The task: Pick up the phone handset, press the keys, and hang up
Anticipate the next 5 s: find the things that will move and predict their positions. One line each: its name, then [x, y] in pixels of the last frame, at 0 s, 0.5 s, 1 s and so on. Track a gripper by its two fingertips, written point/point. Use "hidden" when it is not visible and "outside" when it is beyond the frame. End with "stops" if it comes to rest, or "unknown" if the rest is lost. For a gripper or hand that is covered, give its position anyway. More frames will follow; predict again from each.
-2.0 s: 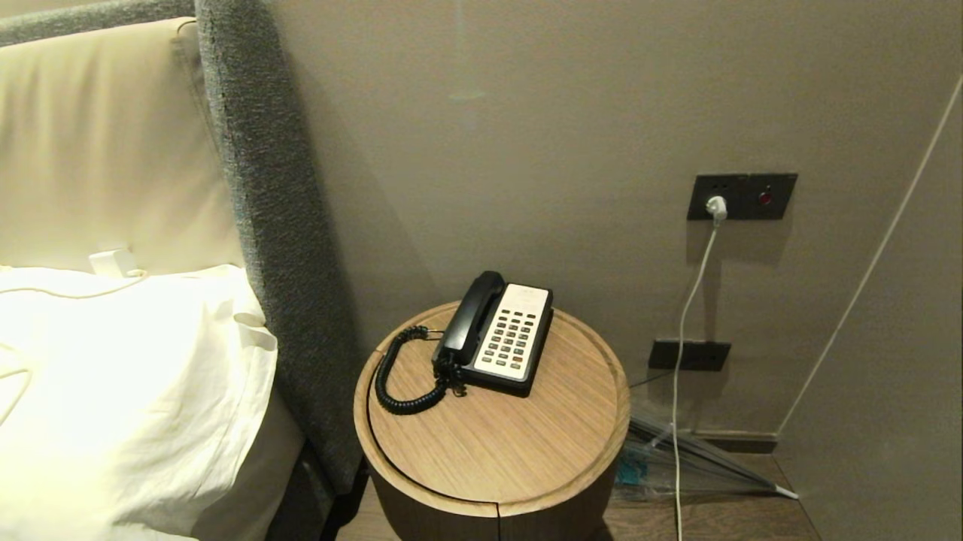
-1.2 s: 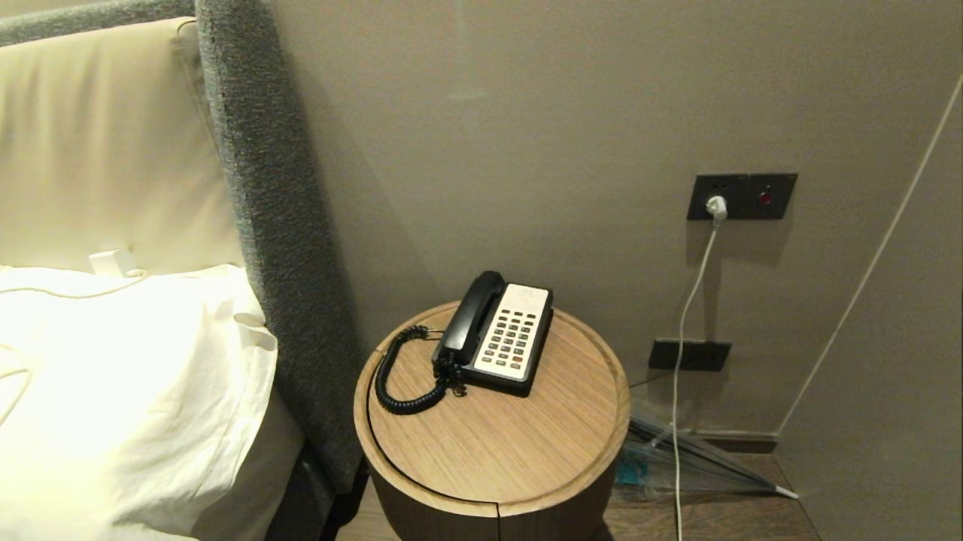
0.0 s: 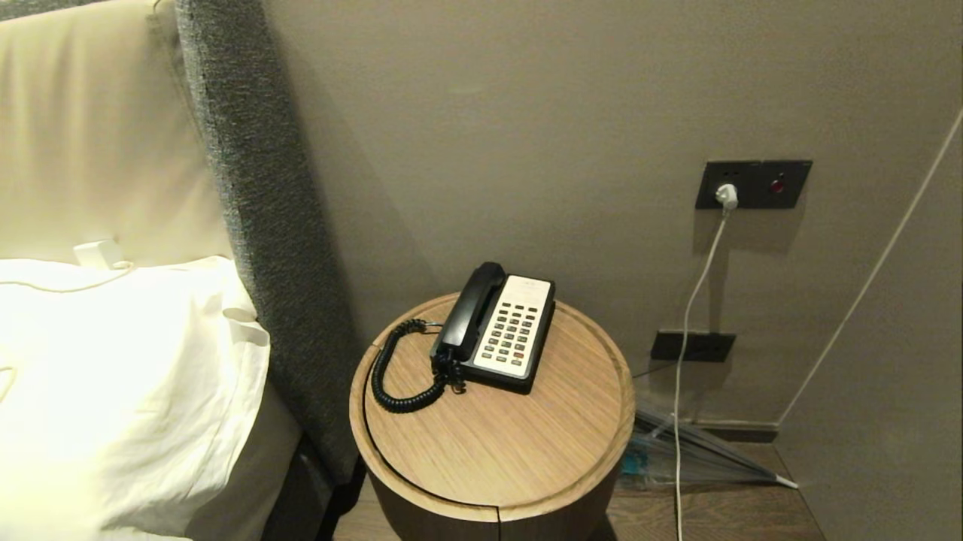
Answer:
black phone handset: [468, 314] [467, 299] [465, 285] [463, 272] [460, 262] stops
phone base with white keypad: [495, 332] [495, 319] [496, 309] [496, 298] [497, 290] stops
black coiled phone cord: [408, 371] [401, 363] [390, 359] [378, 356] [366, 356] [359, 358] stops
robot's left gripper: outside outside outside outside outside outside outside outside [346, 172]/[350, 172] [392, 207]/[435, 218] [403, 204]/[477, 238]

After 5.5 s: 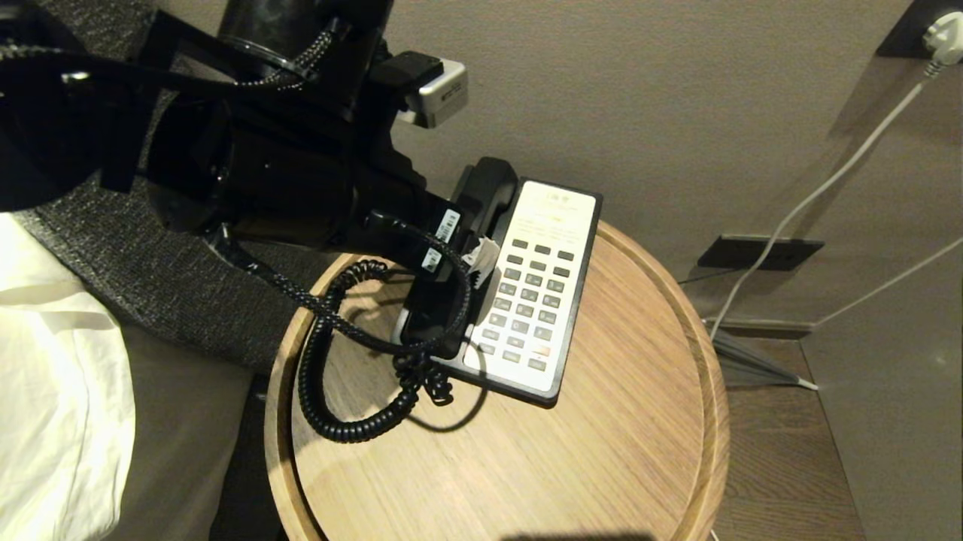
black phone handset: [459, 257] [459, 257] [459, 257] [454, 255] [436, 244] [369, 183] [274, 98] hidden hidden hidden hidden
black coiled phone cord: [358, 358] [358, 358] [358, 358] [357, 358] [348, 355] [328, 333] [266, 332] [188, 355] [188, 360] [188, 366] [188, 376]
robot's left gripper: [420, 208]/[505, 250] [420, 215]/[508, 259] [419, 217]/[511, 256] [443, 227]/[487, 245] [439, 222]/[476, 236] [399, 175]/[444, 180] [180, 17]/outside outside outside stops

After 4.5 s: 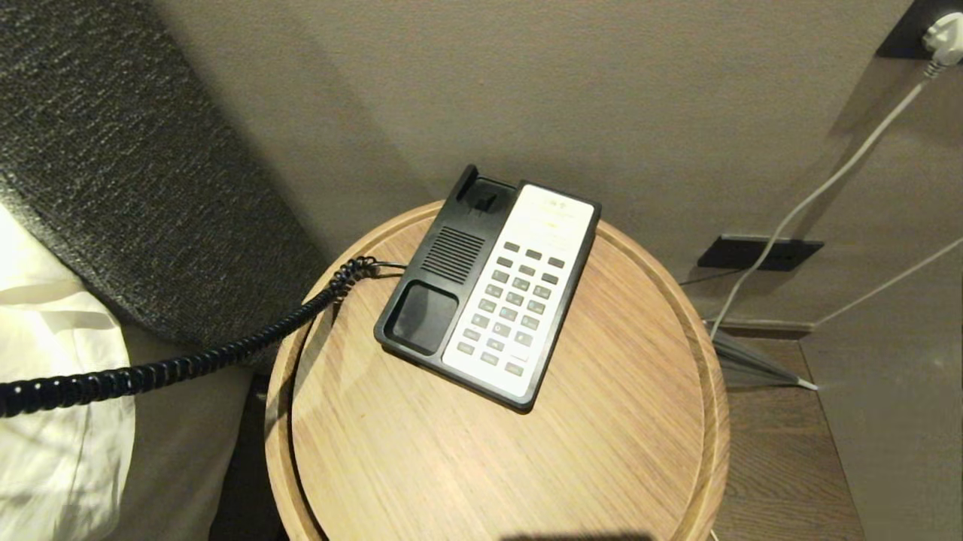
black coiled phone cord: [188, 365] [188, 375] [188, 380] [188, 386] [188, 394] [188, 399] [188, 401] stops
robot's right gripper: outside outside [893, 195]/[894, 195] [608, 197]/[610, 197] [574, 248]/[576, 248] [566, 266]/[568, 266] [556, 283]/[558, 283] [544, 290]/[545, 289] [538, 291]/[539, 291] [539, 291]/[540, 291] [541, 282]/[543, 282]

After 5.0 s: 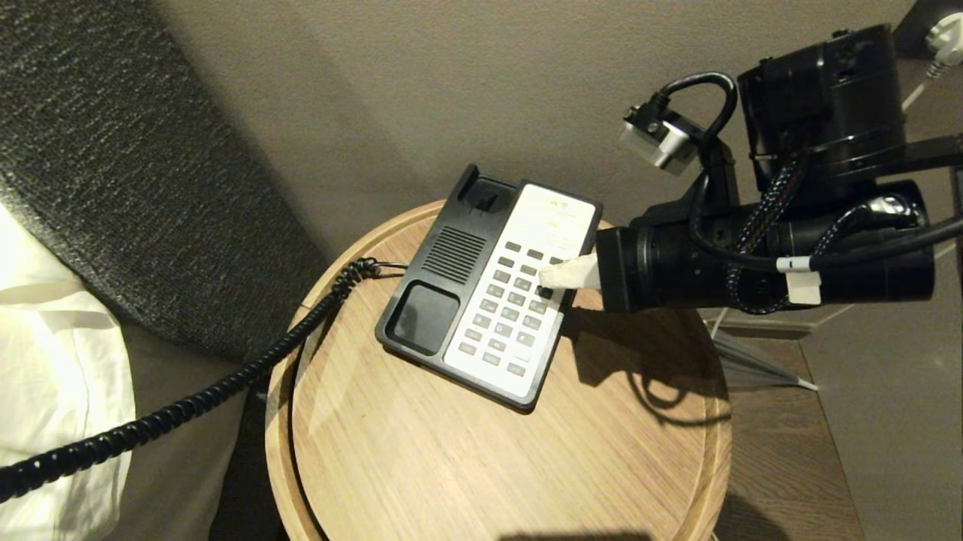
robot's right gripper: [541, 282]/[543, 282] [537, 294]/[539, 293] [536, 301]/[538, 301] [538, 312]/[540, 312] [540, 311]/[542, 310] [539, 308]/[541, 308] [536, 310]/[537, 309] [534, 313]/[536, 313] [529, 317]/[530, 317] [527, 325]/[529, 324] [524, 328]/[526, 327]

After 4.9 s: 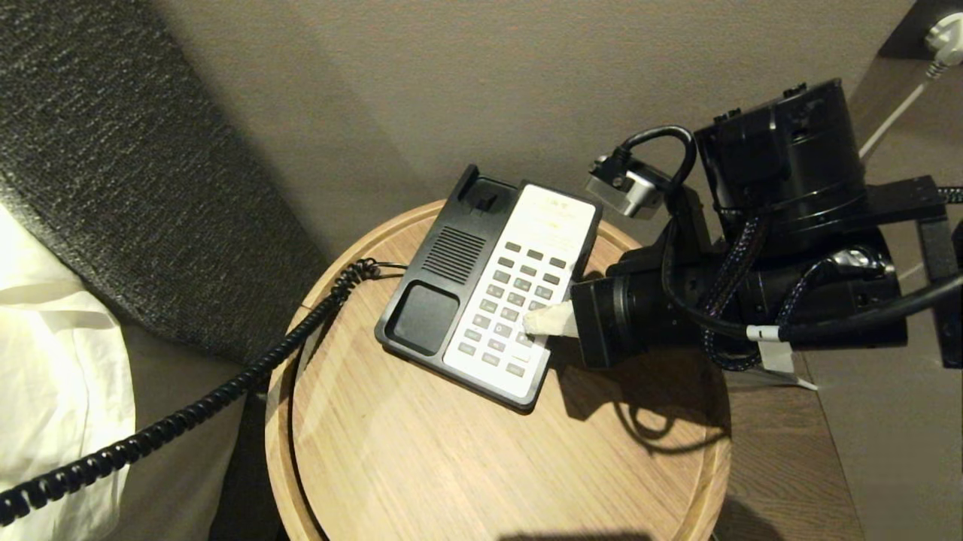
black coiled phone cord: [188, 416] [188, 416] [188, 417] [188, 418] [188, 422] [188, 422] [188, 421] [188, 421] [188, 423] [199, 427] [242, 419]
robot's right gripper: [525, 328]/[527, 327] [515, 319]/[516, 318] [516, 325]/[518, 324] [529, 327]/[530, 327] [524, 353]/[526, 352] [520, 363]/[522, 362] [516, 371]/[518, 370] [513, 375]/[515, 374] [513, 375]/[515, 374] [527, 357]/[529, 357] [590, 293]/[592, 292]

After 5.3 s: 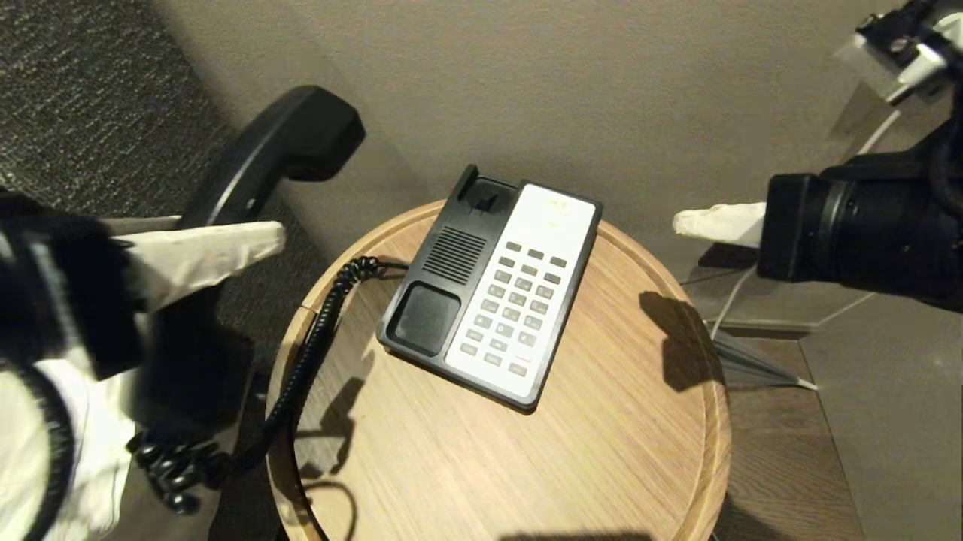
black phone handset: [230, 258] [388, 268] [423, 274] [430, 274] [432, 270] [440, 271] [440, 272] [441, 275] [439, 274] [434, 269] [430, 264]
black coiled phone cord: [280, 406] [320, 411] [332, 404] [333, 402] [331, 397] [334, 394] [334, 394] [337, 392] [337, 390] stops
robot's left gripper: [227, 217]/[269, 225] [383, 235]/[430, 246] [423, 256]/[467, 269] [423, 238]/[465, 251] [429, 237]/[469, 251] [437, 244]/[476, 257] [437, 252]/[474, 267] [436, 252]/[483, 271] [425, 218]/[504, 244] [422, 205]/[498, 228] [442, 212]/[480, 223]
robot's right gripper: [678, 227]/[680, 227] [773, 218]/[775, 218] [811, 226]/[812, 227] [818, 232]/[820, 232] [819, 241]/[821, 241] [820, 245]/[822, 245] [821, 250]/[823, 250] [823, 257]/[825, 257] [825, 273]/[826, 273] stops

